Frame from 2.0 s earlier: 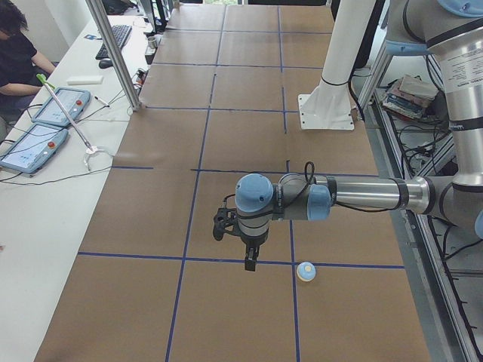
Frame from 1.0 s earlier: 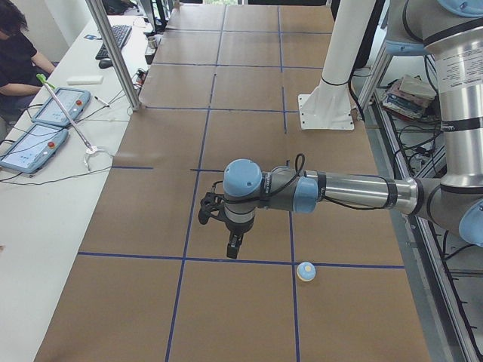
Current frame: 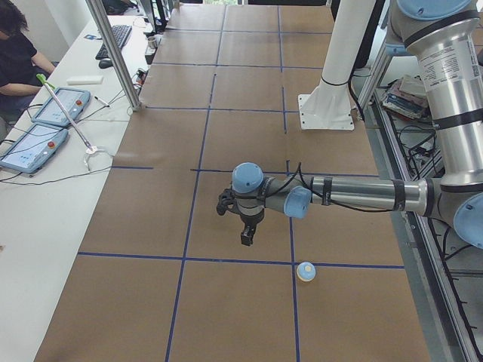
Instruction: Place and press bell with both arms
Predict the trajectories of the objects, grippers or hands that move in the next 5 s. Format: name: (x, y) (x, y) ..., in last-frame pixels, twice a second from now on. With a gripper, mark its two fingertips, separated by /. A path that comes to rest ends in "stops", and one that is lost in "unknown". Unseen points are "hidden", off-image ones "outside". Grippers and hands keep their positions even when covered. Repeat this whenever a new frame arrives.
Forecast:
small blue bell: (306, 271) (306, 271) (306, 271) (304, 269) (301, 264) (298, 258) (286, 237) (264, 201) (244, 166) (237, 138) (230, 111)
robot's left gripper: (250, 243)/(258, 221) (279, 265)/(286, 243) (293, 275)/(301, 254) (301, 284)/(308, 262) (303, 284)/(310, 263) (300, 275)/(305, 260) (281, 244)/(285, 229) (259, 207)/(261, 193) (245, 172)/(246, 158) (240, 134)/(240, 122) (233, 116)/(231, 106)

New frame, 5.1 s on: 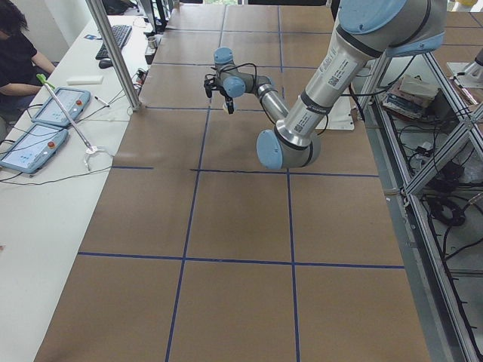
small blue bell: (229, 106) (220, 106) (211, 106) (204, 106) (204, 106) (204, 106) (204, 106) hidden hidden hidden (204, 106)
robot's left gripper: (231, 114)/(229, 105) (218, 110)/(216, 101) (211, 111)/(209, 103) (207, 113)/(205, 101) (206, 110)/(204, 97) (203, 106)/(201, 93) (209, 120)/(209, 107) (213, 152)/(218, 136) (216, 208)/(225, 188) (238, 257)/(243, 231) (246, 258)/(249, 231)
robot's right gripper: (254, 3)/outside (254, 3)/outside (254, 3)/outside (254, 3)/outside (254, 3)/outside (253, 2)/outside (252, 3)/outside (246, 4)/outside (238, 14)/(233, 10) (231, 35)/(227, 29) (227, 62)/(224, 55)

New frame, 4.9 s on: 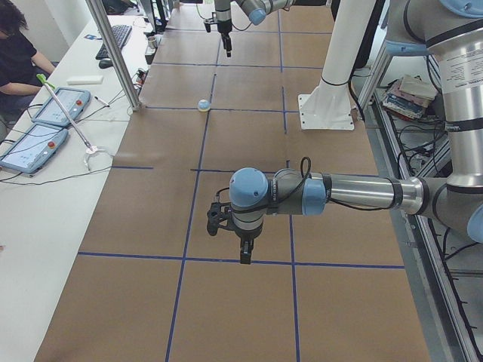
robot's right gripper: (229, 59)/(226, 51) (212, 87)/(212, 81) (203, 97)/(203, 97) (202, 100)/(202, 100) (202, 102)/(202, 102) (201, 103)/(201, 103) (203, 105)/(203, 105) (200, 103)/(200, 103) (196, 97)/(197, 96) (193, 82)/(194, 74) (206, 54)/(203, 46)

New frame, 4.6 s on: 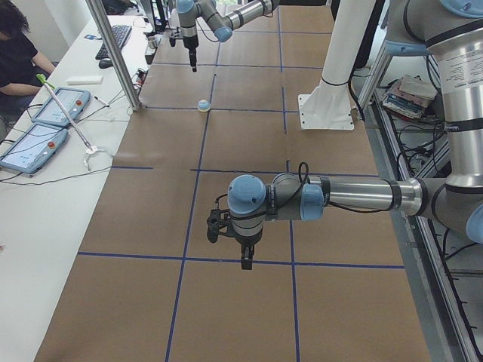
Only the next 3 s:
robot's left gripper: (248, 264)/(250, 236) (248, 265)/(250, 237) (252, 269)/(253, 241) stops
robot's right gripper: (195, 74)/(195, 65) (212, 47)/(208, 39) (228, 21)/(223, 14) (242, 6)/outside (249, 7)/(247, 0) stops

